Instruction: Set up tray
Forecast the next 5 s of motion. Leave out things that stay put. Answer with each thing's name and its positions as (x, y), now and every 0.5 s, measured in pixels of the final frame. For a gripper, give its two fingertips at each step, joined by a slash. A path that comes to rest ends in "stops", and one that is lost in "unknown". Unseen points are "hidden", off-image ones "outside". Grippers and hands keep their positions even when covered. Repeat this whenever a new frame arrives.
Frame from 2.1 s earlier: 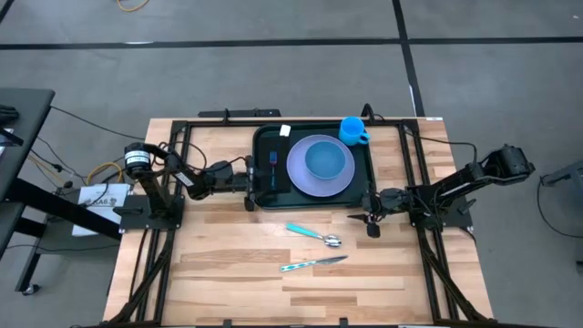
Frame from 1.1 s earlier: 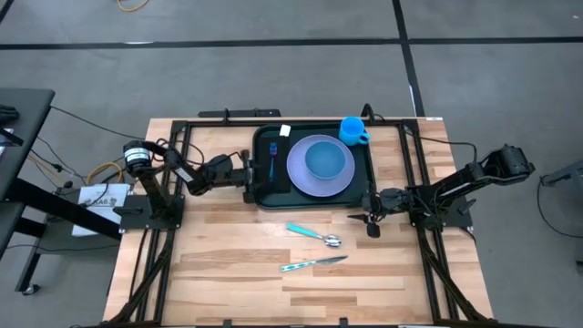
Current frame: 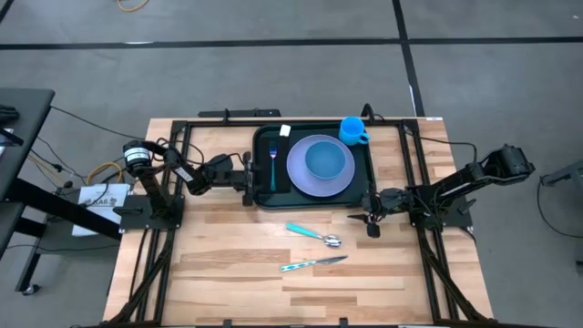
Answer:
robot's left gripper: (272, 184)/(272, 173) (275, 177)/(275, 171) (275, 181)/(275, 180) (275, 180)/(276, 177) (273, 183)/(275, 180) (281, 196)/(277, 200) (282, 207)/(276, 210) (281, 217)/(274, 219) (281, 216)/(273, 219) (276, 210)/(267, 216) (270, 181)/(270, 193)
robot's right gripper: (347, 216)/(347, 209) (347, 216)/(347, 209) (347, 216)/(347, 209) (347, 216)/(347, 209) (347, 216)/(347, 209) (353, 233)/(350, 226) (353, 235)/(350, 227) (351, 231)/(348, 223) (347, 225)/(344, 218) (350, 228)/(346, 220) (352, 217)/(348, 209)

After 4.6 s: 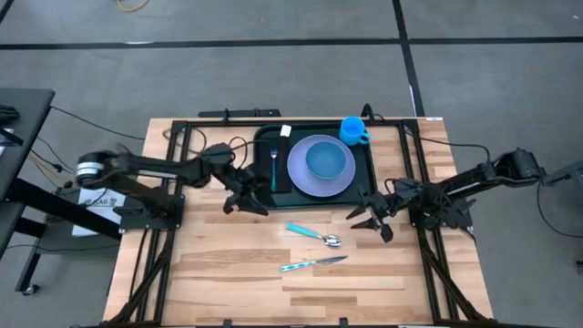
robot's left gripper: (276, 207)/(268, 214) (271, 183)/(270, 195) (289, 205)/(286, 217) (310, 212)/(306, 223) (316, 212)/(314, 223) (315, 223)/(312, 235) (322, 233)/(318, 244) (319, 226)/(317, 237) (317, 230)/(314, 241) (317, 229)/(315, 236) (316, 231)/(316, 233)
robot's right gripper: (351, 228)/(346, 220) (352, 215)/(349, 207) (355, 216)/(351, 208) (356, 217)/(353, 208) (364, 226)/(360, 218) stops

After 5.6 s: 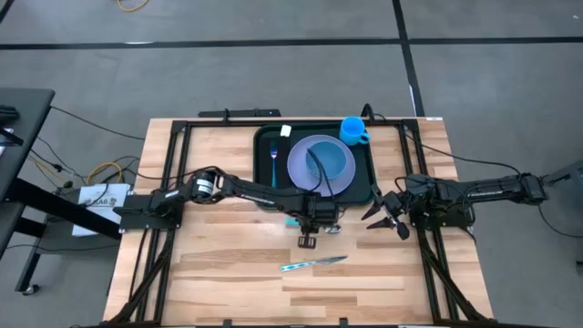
spoon with turquoise handle: (313, 225) (313, 209) (299, 202) (286, 187) (277, 165) (271, 155) (268, 157) (265, 159) (264, 159) (265, 164) (265, 164)
robot's left gripper: (316, 225)/(315, 227) (315, 208)/(315, 209) (297, 202)/(298, 204) (287, 190)/(288, 191) (280, 165)/(282, 165) (268, 152)/(269, 152) (264, 159)/(266, 159) (265, 161)/(267, 161) (264, 159)/(265, 159) (264, 165)/(266, 164) (264, 166)/(267, 165)

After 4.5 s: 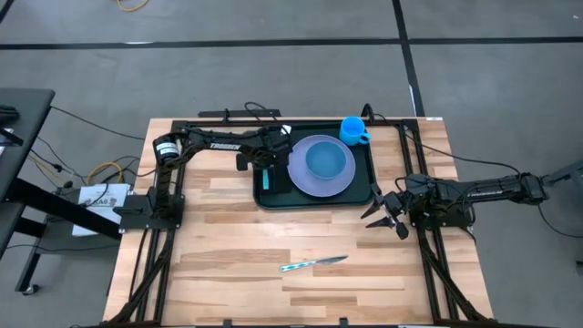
robot's left gripper: (264, 165)/(266, 164) (264, 166)/(267, 165) (263, 166)/(269, 165) (262, 163)/(268, 163) (256, 158)/(261, 160) (302, 219)/(305, 227) (322, 242)/(323, 249) (321, 251)/(322, 258) (323, 256)/(323, 263) (317, 259)/(318, 266) (315, 259)/(315, 266)

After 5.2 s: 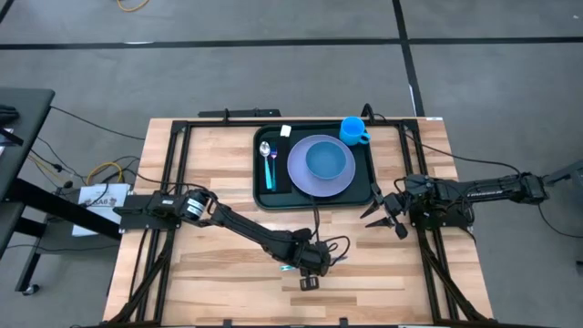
knife with patterned handle: (313, 263) (314, 263) (313, 259) (309, 261) (305, 260) (299, 242) (291, 213) (289, 176) (284, 151) (283, 149) (282, 156)
robot's left gripper: (313, 258)/(314, 264) (312, 260)/(312, 260) (314, 259)/(314, 259) (310, 259)/(310, 260) (308, 259)/(308, 260) (301, 242)/(301, 243) (292, 212)/(293, 212) (291, 175)/(291, 175) (281, 146)/(282, 147) (278, 152)/(279, 152) (282, 157)/(282, 157)

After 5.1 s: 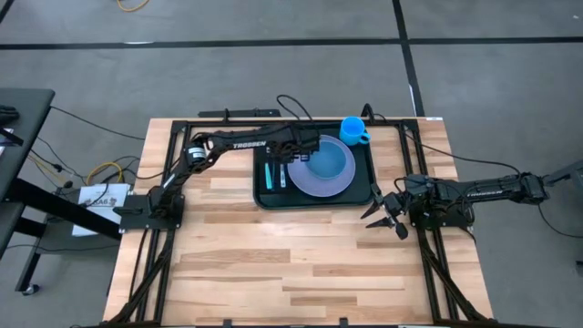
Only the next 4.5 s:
robot's left gripper: (281, 158)/(281, 158) (285, 162)/(285, 162) (283, 162)/(284, 162) (281, 162)/(286, 162) (273, 160)/(278, 162) (286, 157)/(290, 162) (246, 174)/(248, 180) (248, 189)/(248, 194) (243, 198)/(242, 203) (239, 203)/(239, 208)

